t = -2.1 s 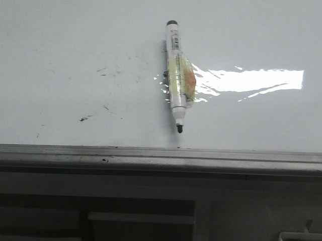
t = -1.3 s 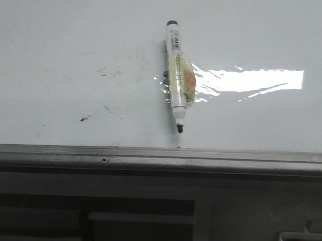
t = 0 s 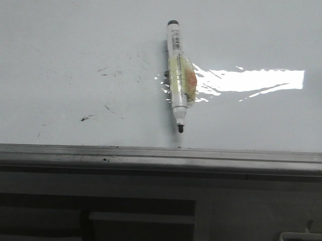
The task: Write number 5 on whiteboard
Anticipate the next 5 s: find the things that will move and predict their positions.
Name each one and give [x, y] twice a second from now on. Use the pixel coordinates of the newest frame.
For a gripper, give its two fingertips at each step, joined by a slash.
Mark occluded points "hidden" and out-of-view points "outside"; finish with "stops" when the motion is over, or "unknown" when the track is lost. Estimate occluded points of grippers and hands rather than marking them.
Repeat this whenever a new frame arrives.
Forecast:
white marker with taped red magnet: [177, 76] [177, 76] [177, 76] [196, 84] [211, 61] [211, 53] [200, 65] [183, 50] [173, 0] [207, 1] [209, 9]
left gripper: outside [80, 43]/[48, 62] [181, 76]/[146, 86] [204, 98]/[177, 96] [186, 96]/[178, 71] [179, 92]/[175, 61] [169, 103]/[168, 71] [163, 111]/[162, 79] outside outside outside
right gripper: outside outside outside outside outside [236, 33]/[234, 15] [206, 54]/[208, 38] [184, 70]/[189, 55] outside outside [212, 2]/[213, 0]

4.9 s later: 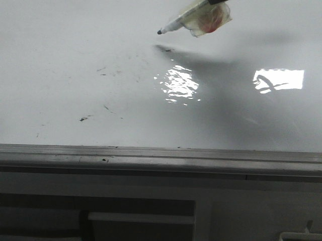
white marker with taped red magnet: [207, 7] [215, 21] [224, 56] [245, 69] [220, 84] [207, 2] [216, 14] [225, 25] [209, 41] [176, 64] [150, 86]
right gripper: [211, 1]/[211, 0] [215, 13]/[217, 7] [223, 48]/[226, 37] [245, 60]/[247, 49] [222, 97]/[225, 86] outside outside [224, 15]/[226, 6] [207, 30]/[209, 18] [172, 53]/[174, 36] [147, 76]/[148, 53]

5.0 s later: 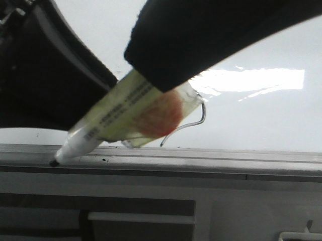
white marker with taped red magnet: [150, 86] [149, 81] [146, 77] [143, 63] [165, 61] [186, 25] [137, 29] [126, 25] [126, 37] [134, 42] [143, 45]
left gripper: [121, 118]/[114, 89] [130, 104]/[122, 85] [137, 81]/[127, 61] [127, 81]/[114, 40] [124, 78]/[110, 33] [113, 110]/[105, 58] [126, 112]/[105, 53] [137, 139]/[126, 103] [140, 157]/[127, 105] [138, 146]/[125, 95] [134, 127]/[124, 84]
right gripper: [147, 76]/[148, 53] [147, 71]/[148, 49] [143, 65]/[146, 44] [140, 49]/[141, 28] [166, 48]/[165, 28] [188, 14]/[189, 0] [142, 14]/[143, 0] [132, 9]/[134, 0] [131, 20]/[132, 0] [137, 25]/[138, 3] [146, 28]/[145, 6]

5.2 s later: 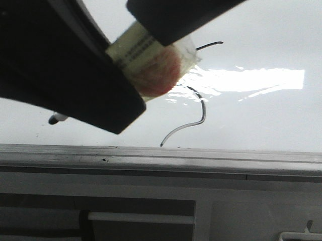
white marker with taped red magnet: [147, 46] [142, 40] [123, 23] [112, 43] [117, 46] [118, 63] [119, 128] stops
left gripper: [132, 119]/[123, 80] [132, 109]/[121, 72] [129, 72]/[109, 51] [124, 83]/[103, 82] [132, 78]/[112, 80] [139, 75]/[114, 80] [153, 64]/[111, 77] [149, 47]/[101, 63] [131, 12]/[79, 36] outside outside

